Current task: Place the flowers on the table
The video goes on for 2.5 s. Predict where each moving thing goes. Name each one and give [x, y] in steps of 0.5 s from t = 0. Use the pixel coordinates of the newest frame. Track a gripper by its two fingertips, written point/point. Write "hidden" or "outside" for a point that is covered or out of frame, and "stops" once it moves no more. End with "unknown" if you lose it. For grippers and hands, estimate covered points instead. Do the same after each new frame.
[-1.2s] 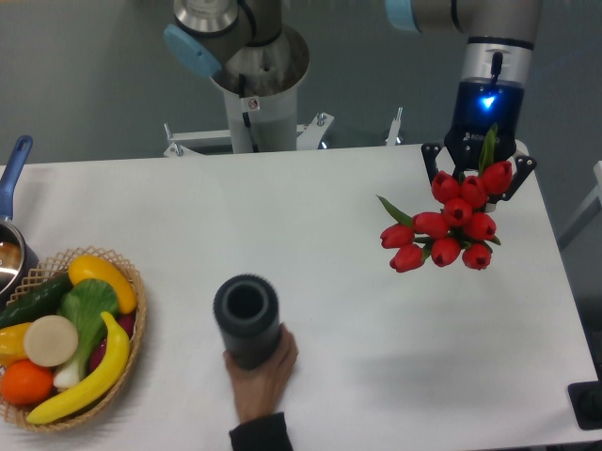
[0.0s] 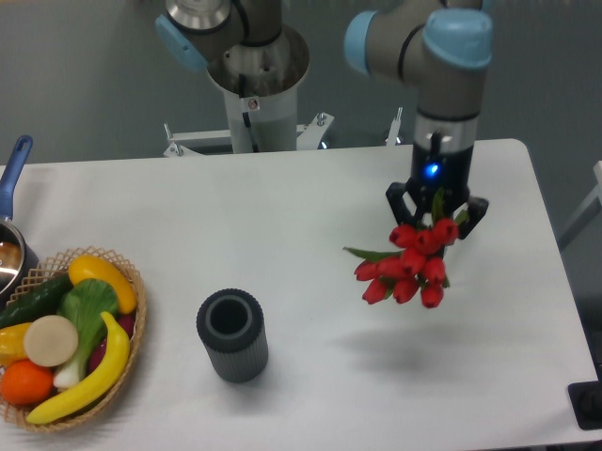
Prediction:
red tulip bouquet: [413, 259] [395, 284] [390, 306] [394, 326] stops
gripper: [442, 255]/[417, 249] [418, 283]/[396, 275] [403, 304]/[382, 295] [425, 304]/[377, 281] [499, 242]/[445, 221] [529, 168]/[479, 140]

